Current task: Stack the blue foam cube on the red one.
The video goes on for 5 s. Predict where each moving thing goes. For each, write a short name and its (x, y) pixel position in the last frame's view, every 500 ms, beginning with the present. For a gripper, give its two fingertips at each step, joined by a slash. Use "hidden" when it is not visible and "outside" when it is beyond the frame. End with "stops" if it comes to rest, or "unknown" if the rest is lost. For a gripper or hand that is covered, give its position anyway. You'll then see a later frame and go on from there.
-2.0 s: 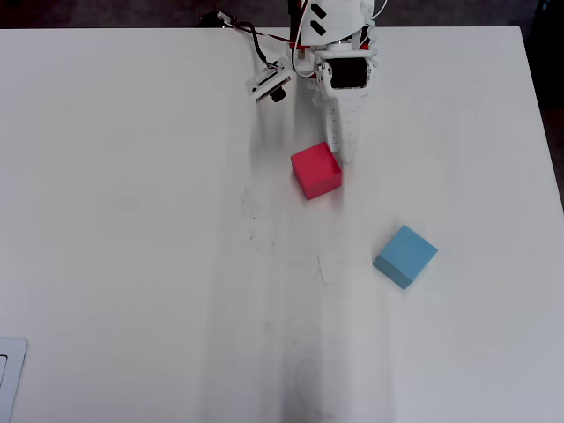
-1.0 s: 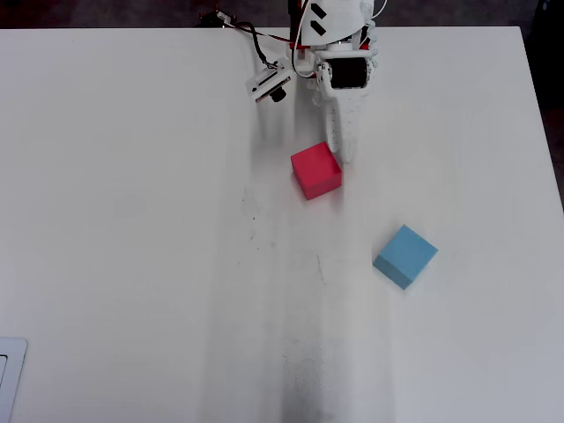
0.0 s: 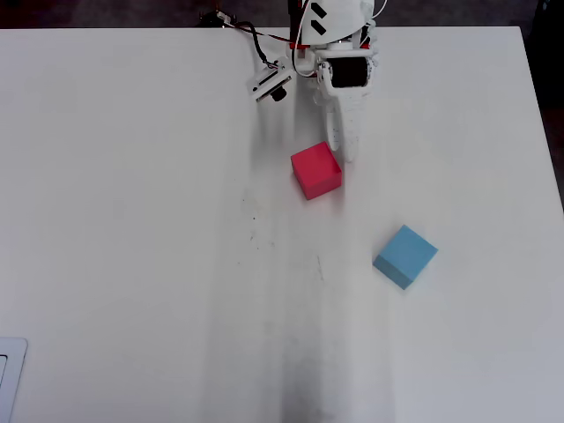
blue foam cube: (405, 256) (405, 256) (405, 256) (405, 256) (405, 256) (404, 256) (400, 253) (399, 240) (371, 205) (343, 169) (320, 142)
gripper: (338, 150)/(339, 155) (353, 153)/(356, 162) (374, 191)/(387, 215) (374, 215)/(392, 242) (384, 225)/(405, 254) (382, 233)/(398, 257) (388, 238)/(397, 252) (394, 227)/(403, 240) (377, 171)/(385, 184) (319, 123)/(320, 136) (311, 117)/(310, 131)

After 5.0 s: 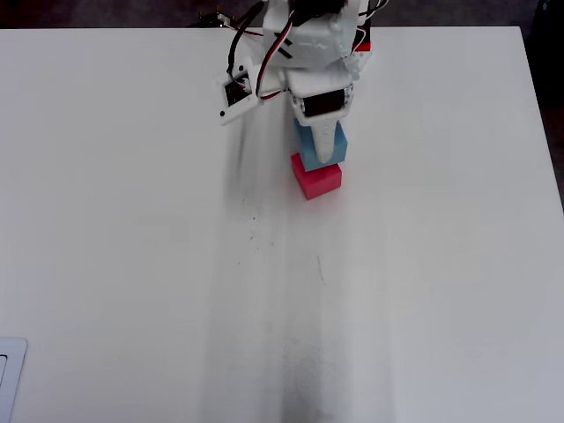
blue foam cube: (320, 142) (316, 150) (312, 152) stops
gripper: (311, 117)/(310, 131) (307, 127)/(306, 141) (303, 132)/(302, 145) (302, 133)/(301, 152) (305, 119)/(304, 144) (321, 105)/(323, 123) (344, 129)/(345, 131) (359, 140)/(360, 141) (359, 137)/(359, 138) (353, 138)/(354, 139) (350, 141)/(350, 142)

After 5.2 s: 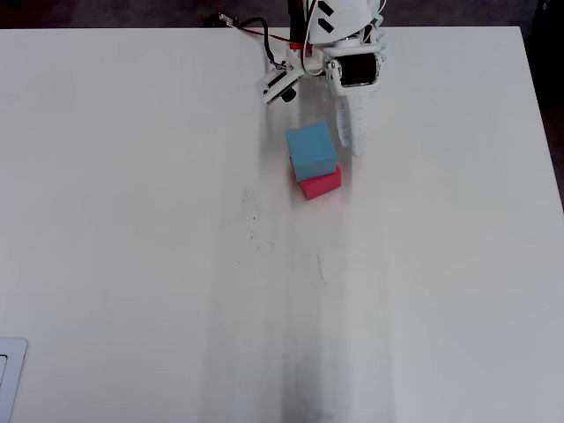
gripper: (346, 144)/(347, 144) (350, 153)/(350, 154) (344, 152)/(344, 153) (342, 142)/(342, 144) (348, 145)/(348, 146) (352, 148)/(352, 149) (352, 148)/(353, 151) (353, 150)/(353, 153) (353, 150)/(353, 153) (354, 155)/(355, 158) (353, 153)/(355, 158)

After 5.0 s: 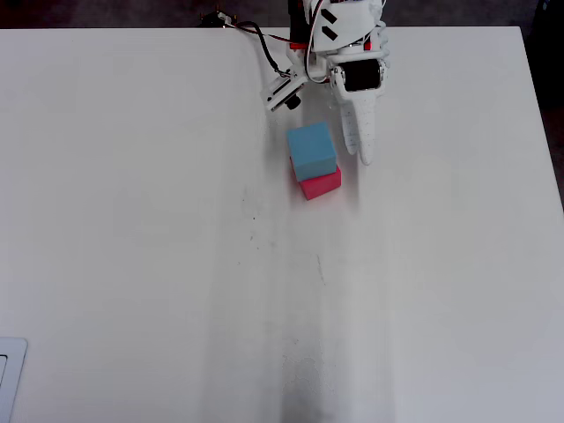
gripper: (353, 153)/(355, 158) (357, 153)/(359, 157) (356, 150)/(357, 152) (354, 132)/(354, 134) (355, 111)/(355, 111) (334, 113)/(334, 113) (329, 121)/(329, 121) (329, 121)/(328, 121) (327, 125)/(326, 125) stops

